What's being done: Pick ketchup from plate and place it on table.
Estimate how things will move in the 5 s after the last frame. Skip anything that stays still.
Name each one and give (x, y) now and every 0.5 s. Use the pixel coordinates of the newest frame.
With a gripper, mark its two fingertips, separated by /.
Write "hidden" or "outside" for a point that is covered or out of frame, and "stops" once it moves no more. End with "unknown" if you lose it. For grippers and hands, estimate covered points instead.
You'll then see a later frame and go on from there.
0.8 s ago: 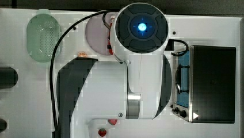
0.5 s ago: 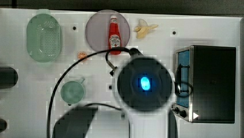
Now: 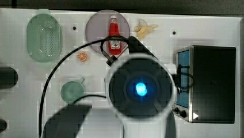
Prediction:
red ketchup bottle: (114, 36) (114, 36) (114, 36) hidden hidden hidden hidden hidden hidden (130, 42) (134, 65)
gripper: (138, 85)/(118, 65) (129, 66)/(114, 52) (125, 61)/(110, 51) (124, 46)/(107, 42) (123, 43)/(107, 42) (121, 42)/(107, 42) (120, 39)/(110, 38) (121, 41)/(110, 41) (128, 30)/(113, 29) (142, 52)/(125, 48) (139, 87)/(126, 83)

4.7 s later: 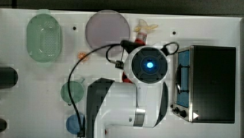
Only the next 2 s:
red ketchup bottle: (135, 59) (133, 69) (131, 79) (130, 81) (130, 81)
gripper: (141, 71)/(127, 68) (138, 90)/(126, 86) (138, 88)/(123, 84) (140, 86)/(124, 80) (145, 83)/(127, 68)

